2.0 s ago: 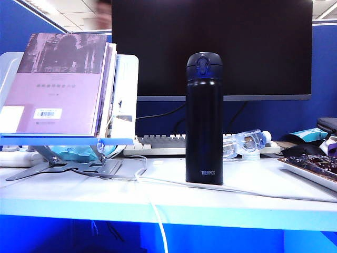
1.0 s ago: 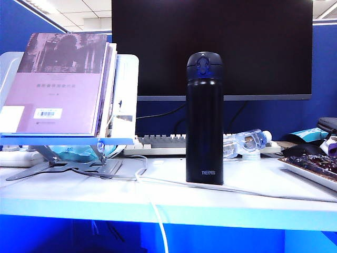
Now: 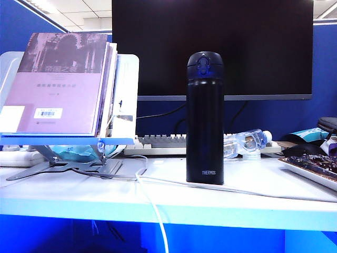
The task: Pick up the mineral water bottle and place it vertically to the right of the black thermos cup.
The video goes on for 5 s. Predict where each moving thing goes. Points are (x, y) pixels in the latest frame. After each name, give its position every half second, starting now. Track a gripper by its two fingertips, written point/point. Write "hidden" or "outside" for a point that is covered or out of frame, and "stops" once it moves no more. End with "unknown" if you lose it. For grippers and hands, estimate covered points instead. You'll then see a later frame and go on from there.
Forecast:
clear plastic water bottle: (239, 144) (239, 144) (239, 144) (239, 144) (239, 144) (238, 144) (234, 144) (240, 127) (253, 97) (277, 64) (276, 64)
small white round jar: (251, 155) (251, 155) (251, 155) (251, 155) (251, 155) (250, 155) (243, 155) (240, 155) stops
robot's right gripper: outside (268, 30)/(271, 34) (256, 66)/(276, 92) (250, 96)/(270, 120) (247, 118)/(267, 140) (247, 133)/(267, 155) (239, 136)/(251, 152) (235, 130)/(246, 146) (259, 84)/(273, 98) (273, 43)/(293, 47) (257, 46)/(277, 48)

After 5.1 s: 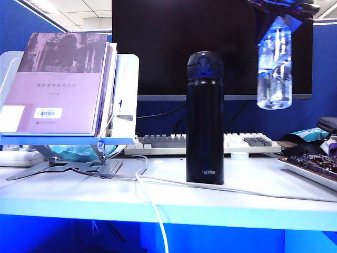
clear plastic water bottle: (275, 64) (272, 49) hidden hidden (294, 9) (292, 62) (276, 93) (262, 92) (263, 108) (260, 127) (255, 133)
robot's right gripper: (254, 46)/(274, 48) (252, 27)/(272, 30) outside outside outside (274, 30)/(301, 28) (254, 63)/(278, 59) (238, 65)/(261, 62) (237, 82)/(258, 78) (233, 100)/(254, 97) (228, 106)/(248, 103)

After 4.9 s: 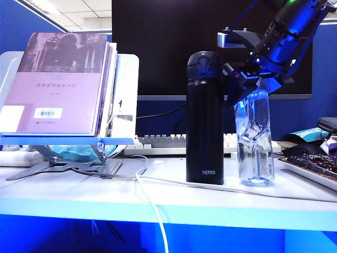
clear plastic water bottle: (254, 133) (257, 134) (261, 133) stops
robot's right gripper: (229, 105)/(249, 102) (224, 104)/(248, 101) (224, 102)/(249, 99) (222, 66)/(248, 64) outside outside outside outside outside outside outside

